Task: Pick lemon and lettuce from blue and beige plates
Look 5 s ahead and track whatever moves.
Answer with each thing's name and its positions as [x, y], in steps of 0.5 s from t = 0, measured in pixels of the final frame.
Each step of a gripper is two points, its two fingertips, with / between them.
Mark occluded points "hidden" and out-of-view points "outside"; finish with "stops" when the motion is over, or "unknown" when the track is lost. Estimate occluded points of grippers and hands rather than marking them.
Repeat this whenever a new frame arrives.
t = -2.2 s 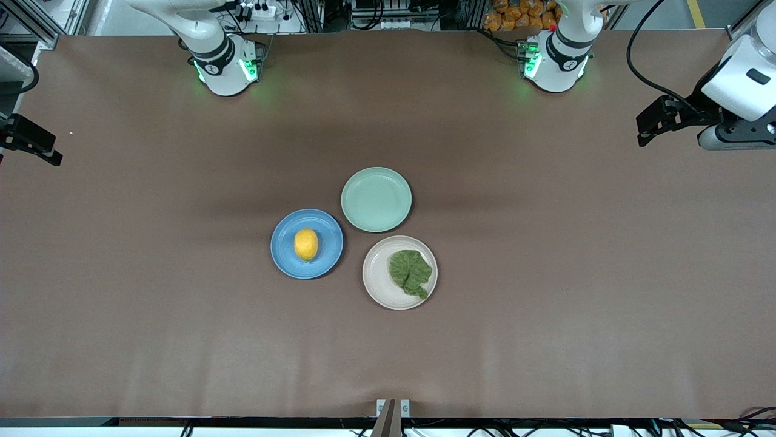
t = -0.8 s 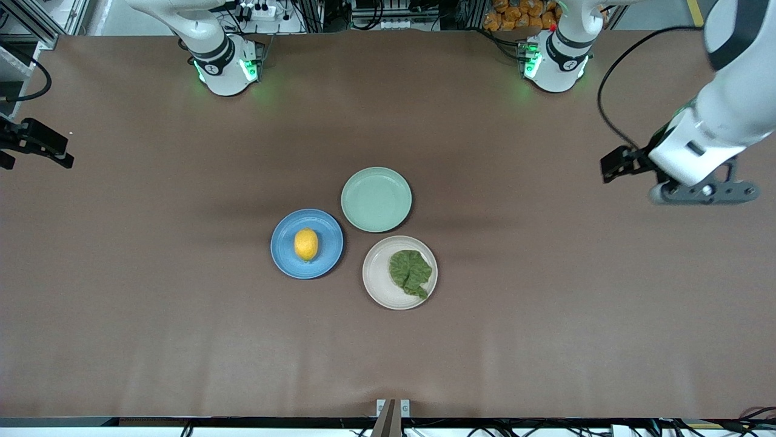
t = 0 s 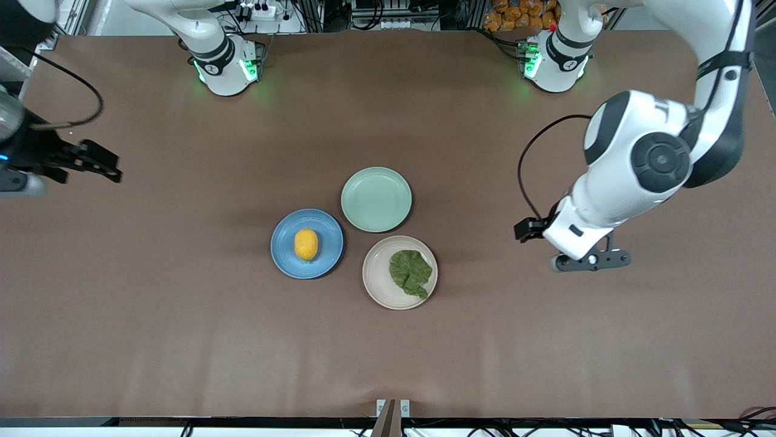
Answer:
yellow lemon: [306, 244] [306, 244] [306, 244] [306, 244] [306, 244] [306, 244] [306, 244] [305, 245] [297, 246] [265, 248] [228, 246]
robot's left gripper: [523, 240]/[564, 236] [480, 260]/[518, 254] [444, 273]/[479, 264] [411, 282]/[444, 272] [393, 281]/[425, 272] [392, 281]/[423, 274] [394, 281]/[424, 274] [395, 281]/[425, 274] [400, 282]/[419, 278] [406, 282]/[410, 281] [412, 278]/[413, 278]
robot's right gripper: [70, 179]/[119, 178] [154, 203]/[198, 203] [223, 229]/[261, 230] [262, 239]/[297, 240] [277, 244]/[311, 244] [288, 248]/[319, 247] [294, 249]/[320, 249] [297, 249]/[318, 249] [291, 249]/[313, 249] [259, 251]/[282, 251] [202, 255]/[226, 253]

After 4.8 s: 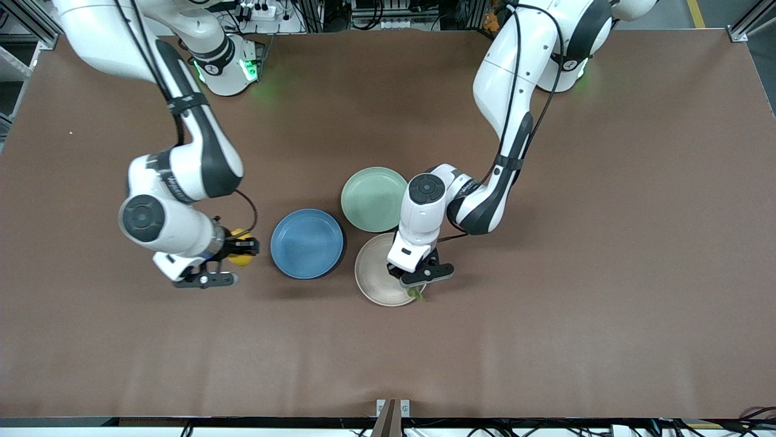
yellow lemon: [240, 248] [216, 245] [192, 242] [170, 239] [178, 237] [183, 240] stops
green lettuce leaf: [409, 274] [438, 271] [467, 267] [498, 263] [545, 257] [575, 252] [573, 253] [566, 259] [559, 266] stops
robot's left gripper: [408, 282]/[409, 282] [419, 271]/[420, 270] [457, 270]/[458, 270] [503, 269]/[505, 269] [553, 264]/[555, 263] [583, 247]/[585, 247] [577, 260]/[578, 259] [568, 270]/[573, 269] [559, 273]/[589, 270] [580, 268]/[617, 265] [600, 247]/[640, 242]
robot's right gripper: [230, 253]/[253, 252] [172, 255]/[196, 251] [151, 249]/[174, 246] [160, 244]/[182, 241] [168, 242]/[189, 240] [176, 243]/[196, 241] [175, 247]/[198, 245] [155, 252]/[188, 248] [139, 243]/[174, 239] [121, 222]/[158, 220] [85, 197]/[127, 194]

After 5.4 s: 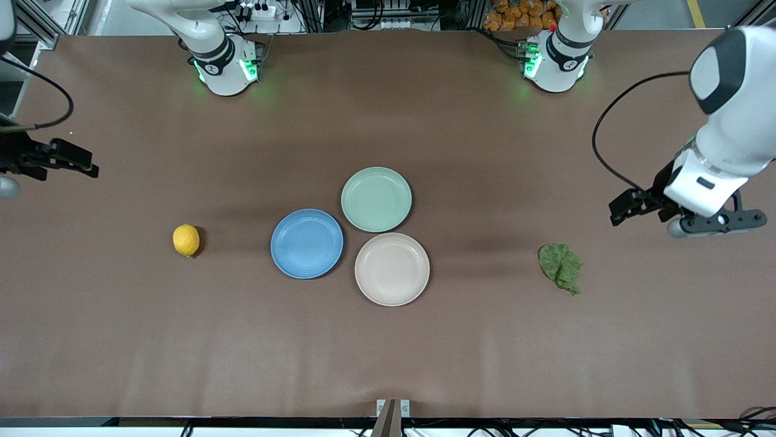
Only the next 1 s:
robot's left gripper: [615, 223]/[658, 218] [622, 179]/[672, 176] [629, 164]/[681, 162]
robot's right gripper: [49, 176]/[96, 173] [18, 155]/[70, 152] [0, 150]/[54, 148]

